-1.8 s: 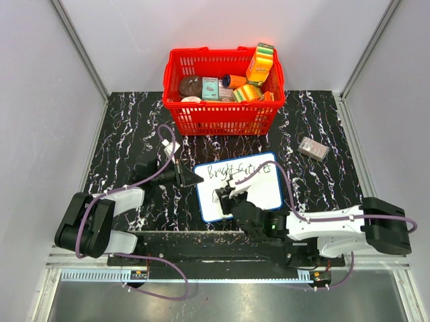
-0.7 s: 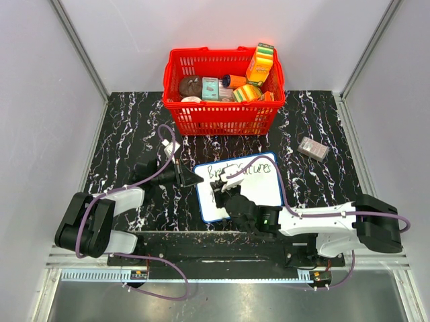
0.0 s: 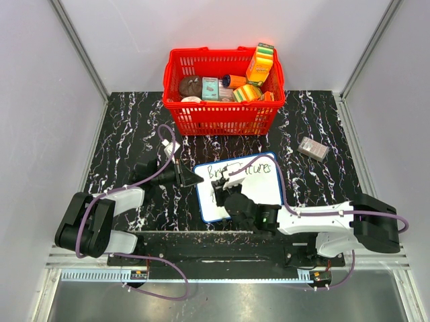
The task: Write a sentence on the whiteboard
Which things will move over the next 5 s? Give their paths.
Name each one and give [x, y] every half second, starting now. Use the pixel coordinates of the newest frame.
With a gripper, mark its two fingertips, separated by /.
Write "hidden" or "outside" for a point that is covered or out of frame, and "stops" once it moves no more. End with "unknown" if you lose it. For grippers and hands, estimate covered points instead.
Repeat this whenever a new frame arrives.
white marker pen: [216, 184] [221, 183] [223, 182] [225, 183] [225, 185] [228, 185] [227, 183] [229, 181] [231, 180] [232, 182] [234, 184]
robot's right gripper: [214, 181]/[216, 181] [220, 179]/[222, 179] [225, 179]/[227, 179] [225, 180]/[226, 180] [223, 183]/[225, 183] [229, 183]/[230, 182] [224, 180]/[225, 179] [228, 176]/[230, 175] [230, 177]/[232, 177] [231, 179]/[233, 179] [233, 182]/[235, 182]

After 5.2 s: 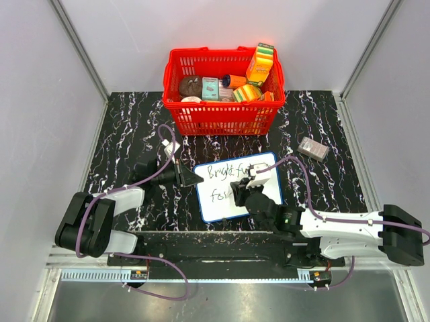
white marker pen: [234, 184] [234, 183] [235, 181] [236, 180] [243, 179] [249, 180] [251, 182] [249, 182] [247, 184] [249, 183] [252, 182]
robot's right gripper: [233, 182]/[235, 182] [234, 181]/[235, 181] [235, 178]/[236, 178] [236, 177]/[237, 177] [239, 177]/[241, 177] [250, 176]/[251, 175] [250, 179]/[252, 179] [247, 178]/[249, 178] [246, 181]/[248, 181] [250, 182]/[252, 182] [252, 178]/[253, 178]

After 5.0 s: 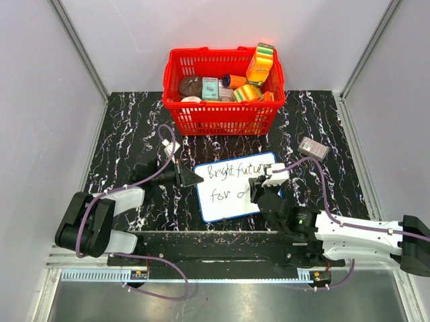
white marker pen: [252, 182] [252, 182] [253, 184] [253, 183] [253, 179] [253, 176] [254, 178] [254, 180] [257, 180] [260, 180] [261, 177]
robot's right gripper: [252, 178]/[253, 178] [251, 180]/[253, 179] [252, 181]/[254, 181] [256, 180]/[257, 180] [257, 170]/[258, 170] [253, 170]/[255, 170] [253, 173]/[254, 173] [254, 177]/[255, 177] [254, 180]/[256, 180] [259, 180]/[260, 180] [258, 170]/[260, 170]

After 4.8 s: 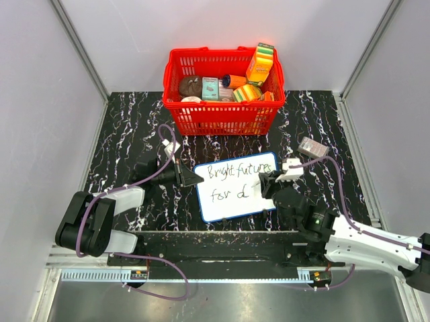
white marker pen: [262, 178] [260, 175] [258, 174] [259, 177] [261, 181] [262, 183] [264, 184] [266, 185] [268, 194] [269, 210] [271, 220]
robot's left gripper: [203, 179]/[203, 180] [203, 179]/[203, 180] [203, 179]/[203, 180] [203, 179]/[203, 180] [203, 179]/[203, 180] [203, 179]/[203, 180] [203, 179]/[203, 180] [198, 178]/[204, 180] [187, 174]/[199, 180] [173, 166]/[188, 167] [170, 162]/[186, 163]
robot's right gripper: [262, 173]/[263, 173] [258, 169]/[259, 169] [258, 168]/[260, 168] [259, 173]/[261, 173] [260, 177]/[262, 177] [262, 179]/[264, 179] [266, 175]/[268, 175] [271, 174]/[273, 174] [273, 182]/[275, 182] [271, 201]/[272, 201] [276, 214]/[277, 214]

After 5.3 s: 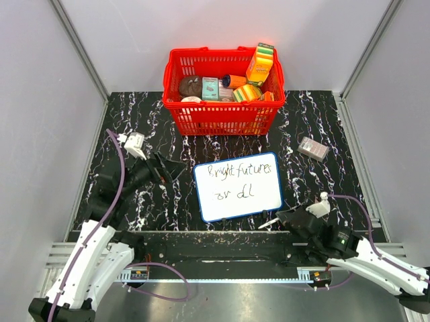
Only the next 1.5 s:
robot's left gripper: [170, 163]/[186, 164] [172, 165]/[187, 166] [176, 167]/[190, 169] [160, 168]/[178, 164]
robot's right gripper: [279, 214]/[280, 215] [280, 201]/[289, 215] [286, 195]/[296, 209] [286, 177]/[307, 187]

